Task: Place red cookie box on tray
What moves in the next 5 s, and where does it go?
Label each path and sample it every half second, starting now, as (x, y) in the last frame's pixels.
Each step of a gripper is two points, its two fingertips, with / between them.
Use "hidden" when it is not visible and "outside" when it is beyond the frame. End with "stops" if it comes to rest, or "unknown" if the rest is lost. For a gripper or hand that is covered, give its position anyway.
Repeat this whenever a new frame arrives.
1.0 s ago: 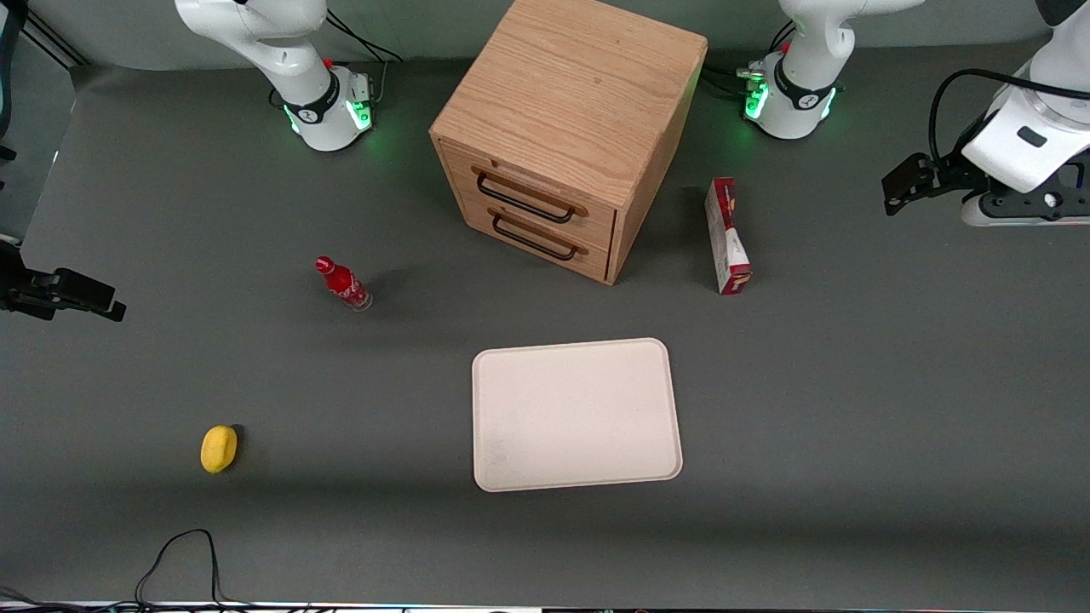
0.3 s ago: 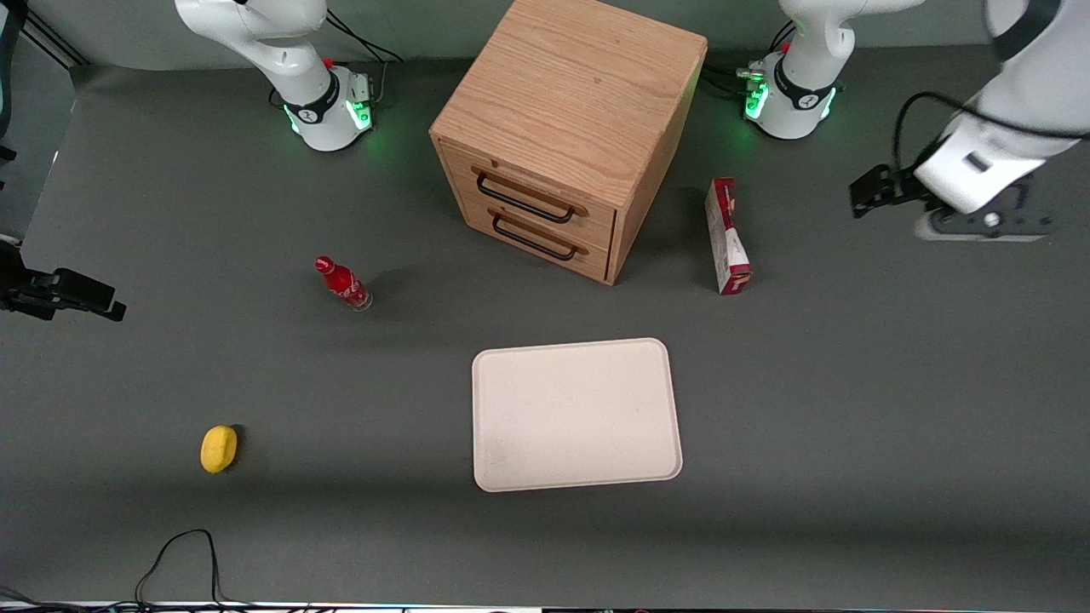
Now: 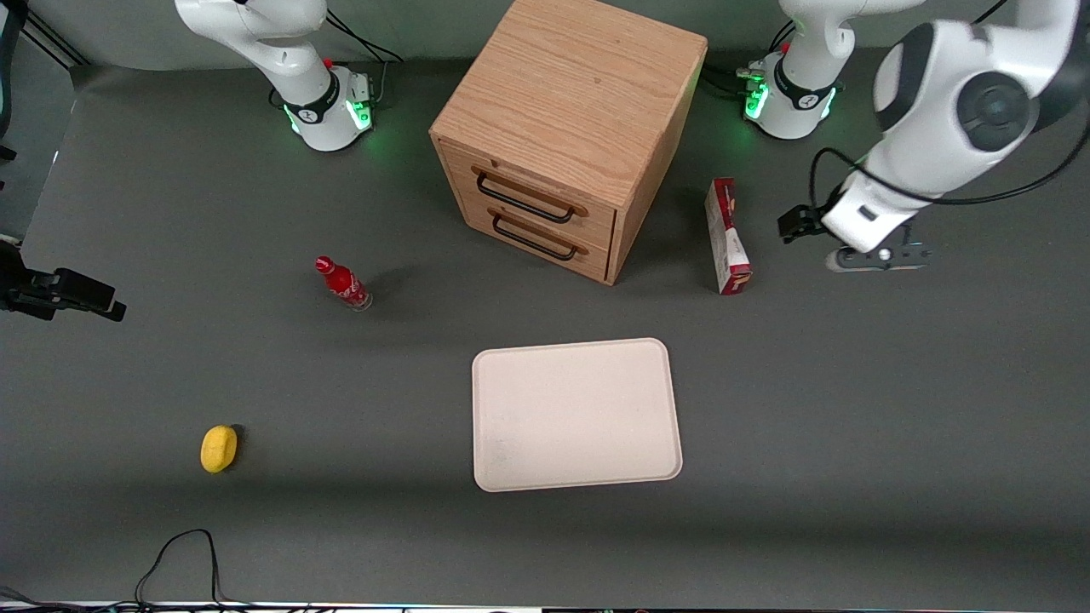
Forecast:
red cookie box: (727, 235) (727, 235) (727, 235) (727, 235) (726, 240) (752, 262) (774, 305) (721, 372) (668, 402) (647, 398) (647, 398)
right gripper: (838, 257)/(874, 255) (759, 246)/(790, 243) (727, 239)/(758, 235) (722, 236)/(747, 234) (720, 240)/(742, 238) (753, 264)/(776, 261) (781, 313)/(808, 309) (726, 382)/(752, 378) (662, 410)/(683, 406) (638, 405)/(660, 401) (673, 398)/(708, 396)

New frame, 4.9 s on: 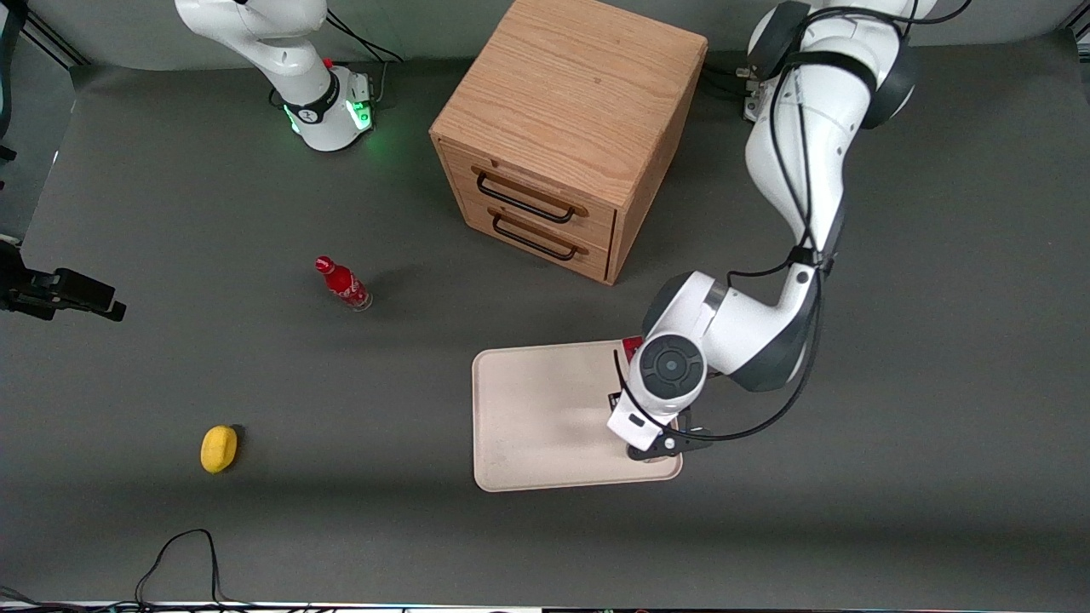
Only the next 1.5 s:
right gripper: (634, 409)/(668, 404) (790, 368)/(827, 374) (931, 286)/(970, 290) (988, 222)/(1029, 220)

